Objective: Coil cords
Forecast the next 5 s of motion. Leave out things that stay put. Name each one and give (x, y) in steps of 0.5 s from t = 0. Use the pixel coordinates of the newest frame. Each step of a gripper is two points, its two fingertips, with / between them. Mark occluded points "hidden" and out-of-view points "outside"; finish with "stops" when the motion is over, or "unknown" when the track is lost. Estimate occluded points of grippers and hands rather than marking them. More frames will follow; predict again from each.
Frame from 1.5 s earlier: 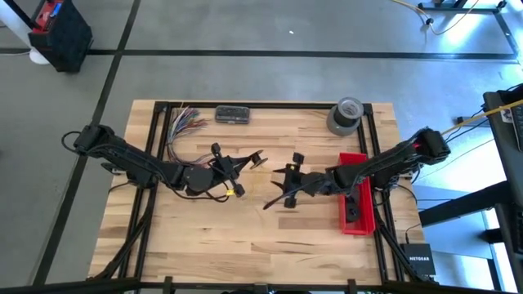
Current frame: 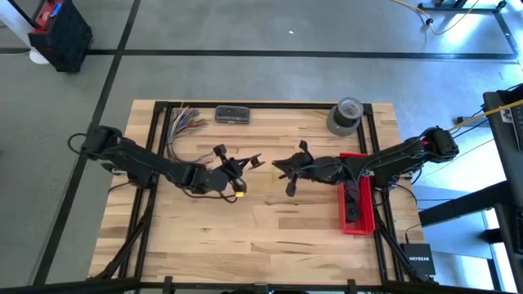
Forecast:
robot's right gripper: (272, 164)/(272, 164) (265, 166)/(265, 165) (255, 174)/(255, 173) (261, 167)/(261, 167) (273, 167)/(274, 162) (271, 176)/(273, 168) (267, 171)/(268, 169) (276, 162)/(277, 162) (281, 161)/(281, 161) (269, 168)/(270, 168) (253, 173)/(254, 172)

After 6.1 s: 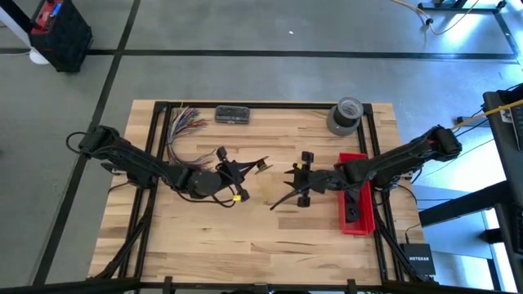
small wire spool: (262, 166) (262, 164) (261, 163) (261, 162) (261, 162) (248, 146) (227, 119) (203, 102) (217, 120) (235, 143) (248, 155)
thin yellow cord: (275, 185) (273, 188) (270, 191) (269, 192) (267, 193) (265, 189) (263, 184) (270, 189) (276, 196) (279, 197) (282, 198)
robot's left gripper: (255, 164)/(255, 164) (255, 163)/(255, 163) (254, 161)/(254, 161) (254, 160)/(254, 160) (254, 160)/(254, 160) (250, 151)/(250, 151) (219, 119)/(219, 119) (195, 103)/(195, 103) (213, 120)/(213, 120) (229, 144)/(229, 144) (243, 156)/(243, 156)
robot's right gripper: (284, 182)/(285, 174) (271, 203)/(270, 195) (254, 209)/(253, 201) (249, 207)/(249, 200) (241, 210)/(241, 202) (252, 202)/(252, 201) (287, 201)/(287, 201) (318, 198)/(317, 197) (325, 208)/(323, 198) (296, 203)/(295, 193) (264, 181)/(265, 171)

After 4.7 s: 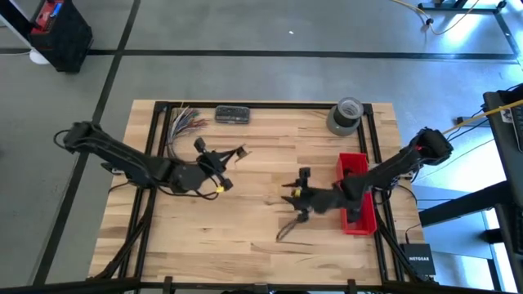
small wire spool: (242, 153) (252, 157) (252, 160) (252, 165) (253, 172) (253, 173) (251, 170) (249, 165) stops
robot's left gripper: (235, 152)/(235, 152) (245, 156)/(245, 156) (246, 157)/(246, 157) (245, 161)/(245, 161) (247, 171)/(247, 171) (246, 169)/(246, 169) (243, 164)/(243, 164) (242, 159)/(242, 159) (242, 159)/(242, 159) (243, 160)/(243, 160) (245, 156)/(245, 156)
robot's right gripper: (280, 195)/(280, 184) (252, 183)/(254, 172) (242, 174)/(244, 168) (252, 163)/(252, 163) (269, 158)/(269, 157) (269, 160)/(269, 160) (260, 168)/(260, 168) (259, 169)/(259, 169) (254, 168)/(254, 168) (251, 169)/(251, 168) (249, 183)/(250, 172)

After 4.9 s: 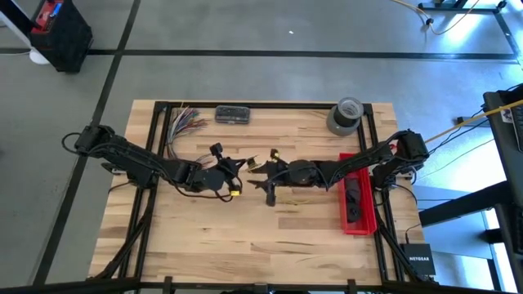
small wire spool: (252, 163) (251, 156) (251, 153) (251, 153) (252, 154) (252, 156) (252, 162) stops
robot's right gripper: (247, 181)/(248, 172) (269, 192)/(269, 181) (278, 191)/(279, 179) (270, 184)/(272, 173) (252, 171)/(255, 161) (245, 168)/(245, 166) (254, 165)/(254, 164) (265, 154)/(265, 154) (266, 158)/(266, 158) stops

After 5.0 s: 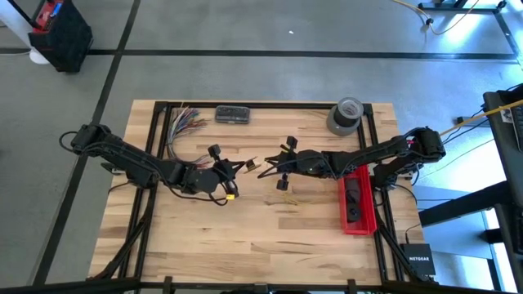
robot's right gripper: (265, 159)/(265, 158) (278, 163)/(280, 156) (273, 173)/(275, 165) (254, 176)/(255, 169) (258, 177)/(259, 169) (257, 178)/(258, 171) (257, 175)/(258, 171) (258, 178)/(258, 171) (263, 169)/(264, 168) (281, 147)/(281, 147) (270, 158)/(270, 158)

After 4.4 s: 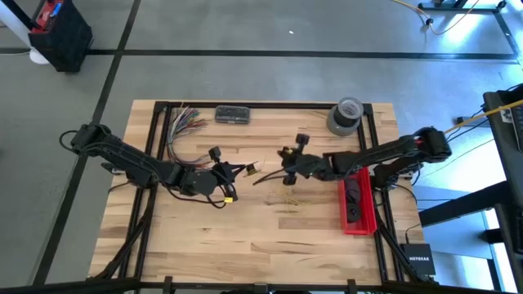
small wire spool: (251, 170) (255, 164) (260, 158) (263, 154) (261, 158) (261, 162) (261, 156) (260, 155) (260, 158) (259, 160) (259, 162)
robot's left gripper: (245, 167)/(245, 167) (246, 159)/(246, 159) (252, 150)/(252, 150) (255, 153)/(255, 153) (254, 157)/(254, 157) (255, 161)/(255, 161) (255, 156)/(255, 156) (255, 153)/(255, 153) (254, 154)/(254, 154) (252, 158)/(252, 158) (252, 160)/(252, 160)
robot's right gripper: (278, 151)/(278, 151) (275, 154)/(275, 154) (255, 168)/(255, 168) (255, 167)/(255, 167) (261, 165)/(261, 165) (280, 148)/(281, 148) (263, 157)/(263, 156) (249, 165)/(249, 165) (265, 169)/(265, 169) (267, 167)/(268, 164) (275, 175)/(277, 167)

